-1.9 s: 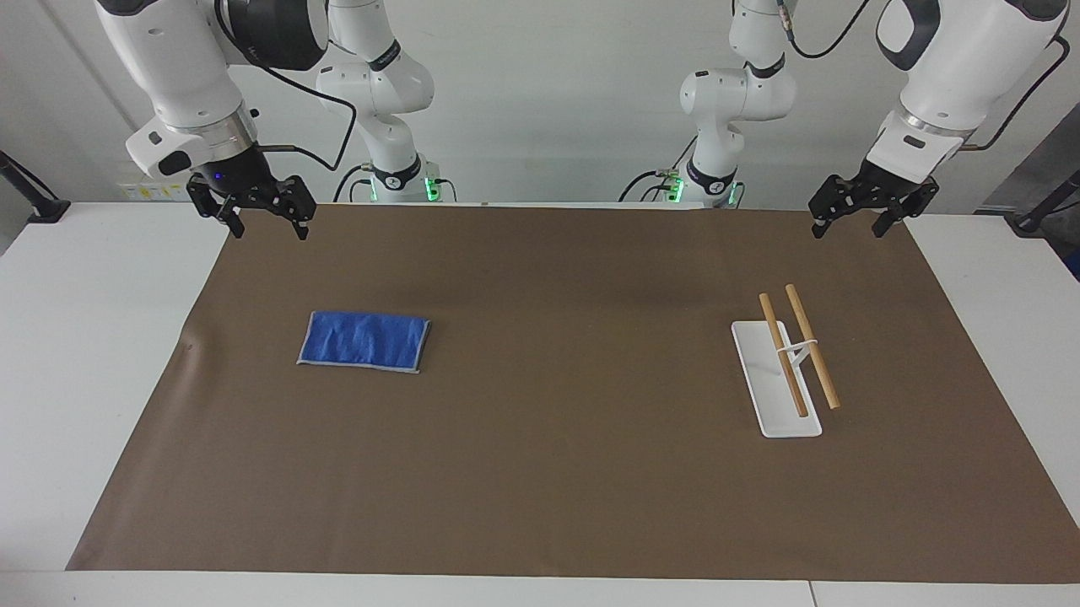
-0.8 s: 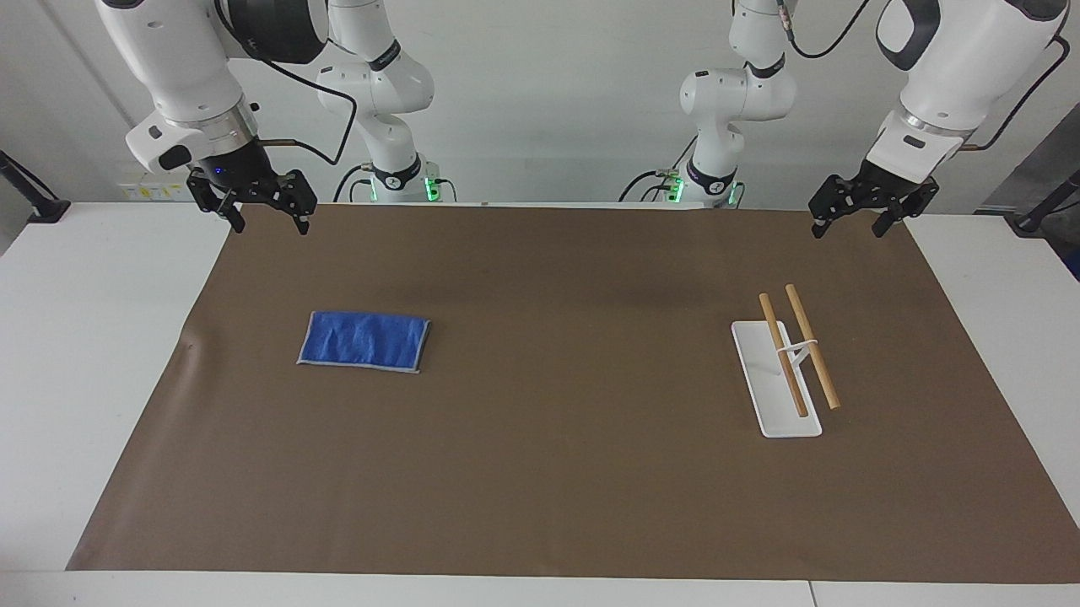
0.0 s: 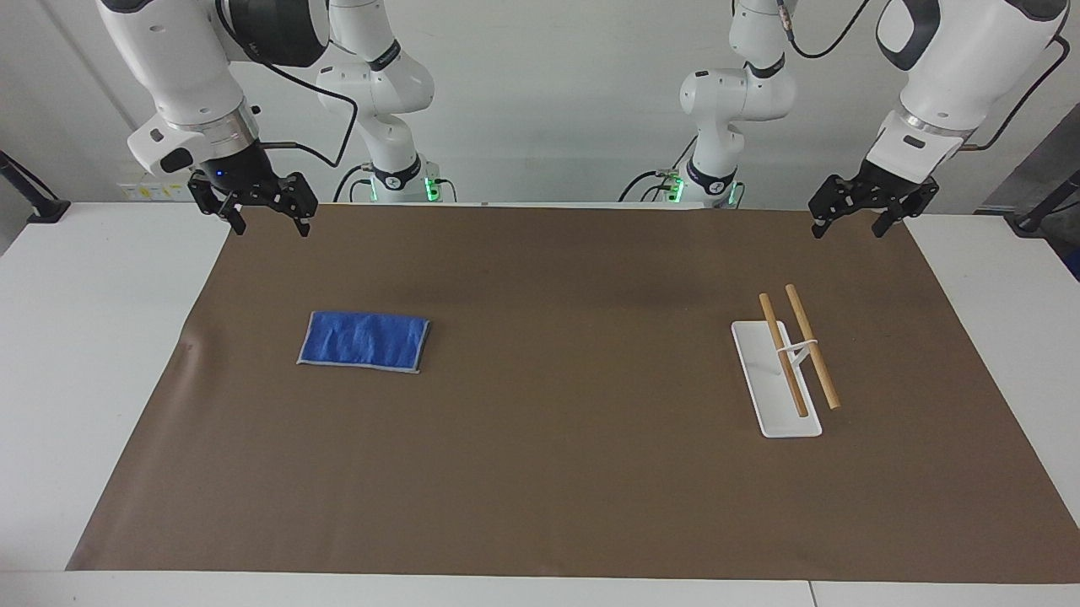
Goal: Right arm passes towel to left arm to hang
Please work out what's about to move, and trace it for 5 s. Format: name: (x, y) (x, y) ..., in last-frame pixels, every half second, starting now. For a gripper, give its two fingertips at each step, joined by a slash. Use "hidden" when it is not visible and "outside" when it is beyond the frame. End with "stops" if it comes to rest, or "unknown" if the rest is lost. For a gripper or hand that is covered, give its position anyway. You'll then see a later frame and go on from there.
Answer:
blue towel: (364, 341) (364, 341) (364, 341) (364, 341) (364, 341) (371, 342) (379, 346) (372, 355) (400, 339) (427, 327) (471, 316)
robot's right gripper: (245, 236)/(304, 238) (286, 302)/(339, 302) (318, 342)/(363, 342) (316, 341)/(360, 341) (320, 341)/(363, 342) (340, 344)/(353, 345) (348, 344)/(352, 344) (364, 335)/(369, 335) (393, 326)/(396, 326) (416, 317)/(417, 317) (462, 309)/(462, 309)

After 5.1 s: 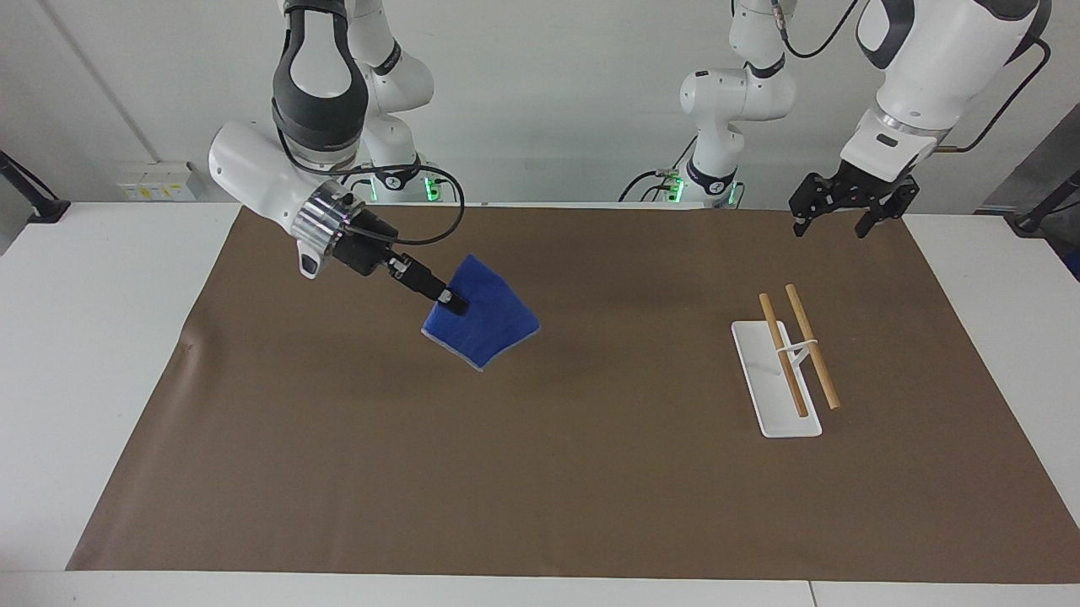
blue towel: (481, 314) (547, 307) (548, 307) (587, 300) (600, 296) (603, 301) (642, 318) (723, 348) (797, 370) (824, 375) (815, 375)
robot's left gripper: (793, 232)/(851, 233) (726, 256)/(769, 247) (689, 280)/(705, 266) (675, 309)/(679, 293) (650, 333)/(652, 317) (647, 334)/(648, 331) (676, 342)/(676, 342) (777, 364)/(777, 363) (868, 365)/(868, 365) (904, 362)/(904, 361) (881, 374)/(881, 374)
robot's right gripper: (475, 310)/(475, 310) (531, 304)/(531, 305) (558, 306)/(558, 307) (578, 299)/(577, 301) (586, 294)/(585, 296) (586, 295)/(584, 296) (574, 303)/(569, 309) (517, 334)/(528, 338) (427, 357)/(465, 359) (338, 342)/(387, 348) (271, 277)/(323, 286)

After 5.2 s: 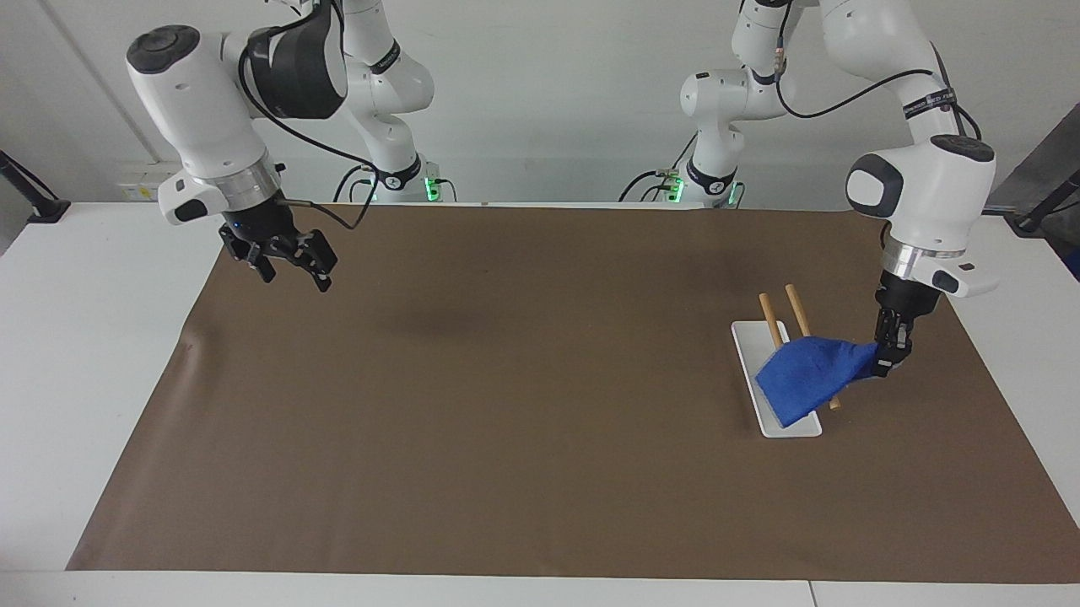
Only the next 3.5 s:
robot's left gripper: (880, 375)/(880, 375) (893, 383)/(887, 361) (920, 373)/(911, 340) (893, 318)/(897, 286) (860, 257)/(895, 235) (860, 244)/(915, 238) (864, 252)/(923, 246) unknown
robot's right gripper: (250, 252)/(303, 260) (232, 224)/(289, 234) stops

